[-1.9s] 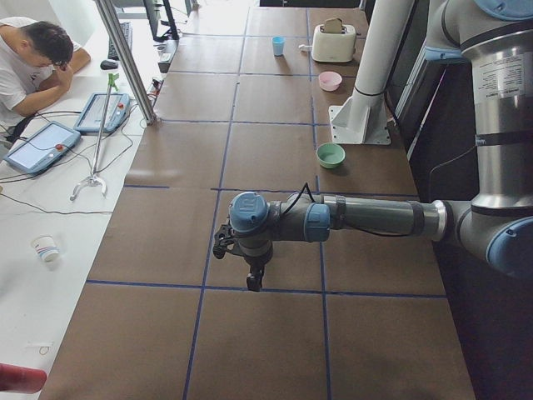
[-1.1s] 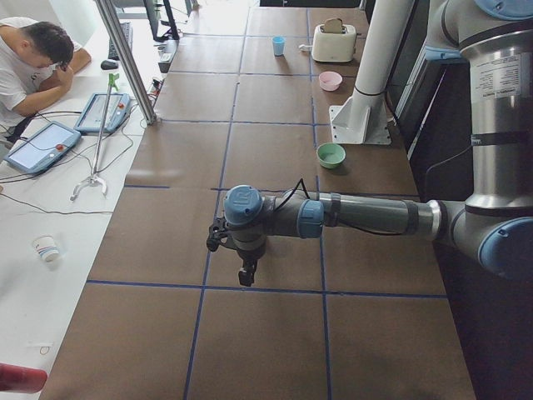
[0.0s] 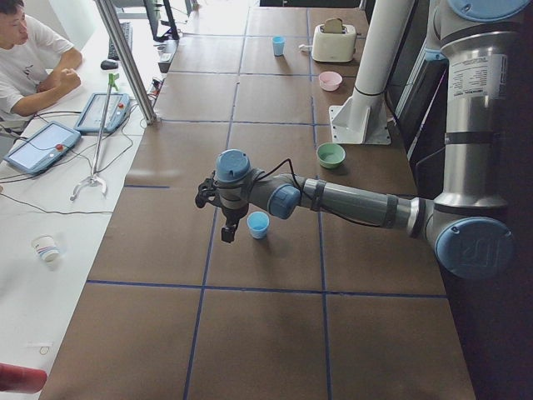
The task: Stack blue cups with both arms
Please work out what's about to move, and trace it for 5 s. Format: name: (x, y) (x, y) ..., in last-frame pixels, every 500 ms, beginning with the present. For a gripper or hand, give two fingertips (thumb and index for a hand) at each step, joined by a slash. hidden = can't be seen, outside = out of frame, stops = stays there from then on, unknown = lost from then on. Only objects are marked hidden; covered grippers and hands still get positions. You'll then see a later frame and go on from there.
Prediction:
light blue cup: (258, 225) (258, 225) hidden hidden (260, 216) (251, 170) (254, 145) (260, 128) (265, 114) stops
hand on the left: (72, 72)/(78, 79) (76, 77)/(86, 84) (75, 78)/(85, 85) (76, 71)/(84, 76) (78, 58)/(84, 60) stops
robot's left gripper: (232, 240)/(242, 216) (248, 242)/(253, 220) (258, 250)/(263, 228) (260, 247)/(262, 232) (260, 225)/(260, 224) (249, 178)/(249, 177) (257, 131)/(257, 130) (266, 118)/(266, 118) (268, 119)/(267, 114) (261, 121)/(262, 106) (234, 165)/(242, 148)

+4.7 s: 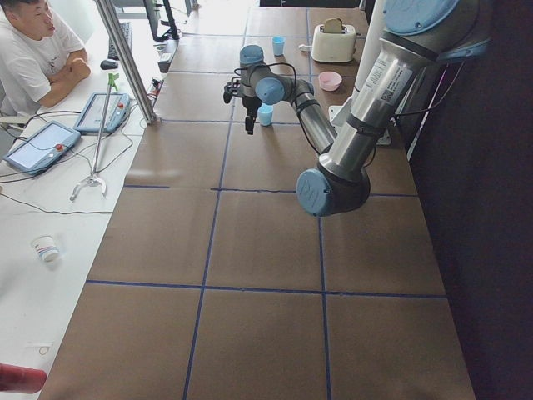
light blue cup: (278, 46) (278, 46) (278, 46) (278, 46) (278, 46) (278, 46) (278, 46) (278, 45) (272, 60) (264, 78) (260, 94)
hand on the left: (77, 61)/(85, 62) (77, 61)/(85, 62) (77, 61)/(85, 63) (77, 62)/(85, 63) (77, 61)/(85, 63) (77, 60)/(84, 60) (74, 57)/(82, 55) (71, 53)/(80, 50) stops
robot's left gripper: (252, 133)/(256, 118) (225, 196)/(236, 177) (252, 270)/(262, 243) (267, 288)/(275, 258) stops
robot's right gripper: (283, 10)/(281, 4) (281, 9)/(279, 4) (280, 10)/(278, 4) (273, 17)/(273, 11) (274, 32)/(275, 26) (277, 43)/(277, 37) (279, 48)/(279, 43) (278, 46)/(278, 45) (269, 50)/(269, 49) (262, 74)/(262, 73) (264, 91)/(264, 91)

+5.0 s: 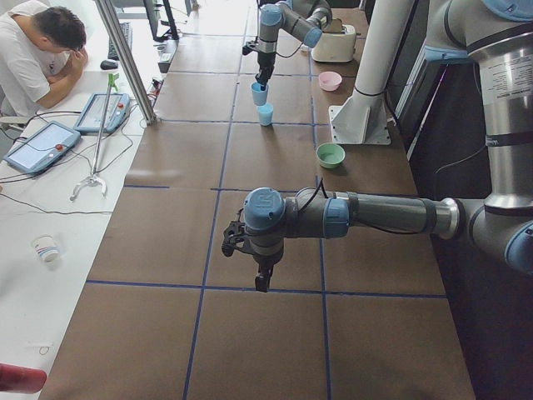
light blue cup: (260, 94) (262, 102) (264, 110) stops
hand on the left: (71, 53)/(79, 49) (71, 53)/(79, 49) (71, 53)/(79, 49) (72, 54)/(79, 51) (73, 55)/(80, 53) (74, 57)/(81, 57) (77, 61)/(85, 62) stops
robot's right gripper: (263, 91)/(264, 91) (269, 97)/(269, 97) (267, 98)/(272, 92) (249, 69)/(254, 61) (248, 31)/(248, 24) (269, 13)/(266, 6) (280, 10)/(278, 4) stops

